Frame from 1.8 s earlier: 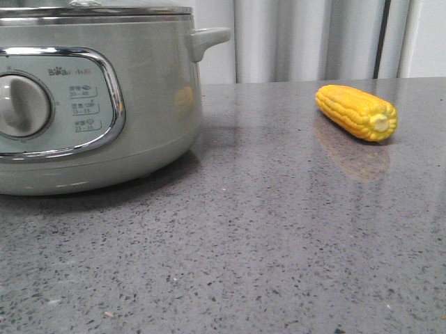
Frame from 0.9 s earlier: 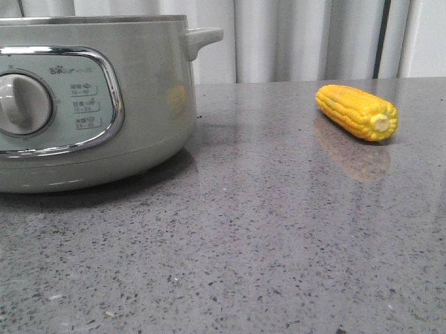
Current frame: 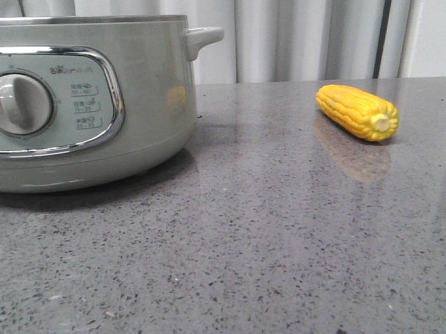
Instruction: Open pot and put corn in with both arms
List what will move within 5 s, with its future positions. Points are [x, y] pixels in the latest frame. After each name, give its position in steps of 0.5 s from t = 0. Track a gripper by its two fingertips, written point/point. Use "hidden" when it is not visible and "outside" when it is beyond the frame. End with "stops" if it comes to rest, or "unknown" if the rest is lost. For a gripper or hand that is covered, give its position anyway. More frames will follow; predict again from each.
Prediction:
yellow corn cob: [358, 113] [358, 113] [358, 113] [358, 113] [358, 113] [357, 113] [343, 68] [323, 1] [102, 6] hidden hidden
right gripper: outside outside outside outside outside [345, 85]/[399, 79] [345, 122]/[387, 113] outside outside outside outside

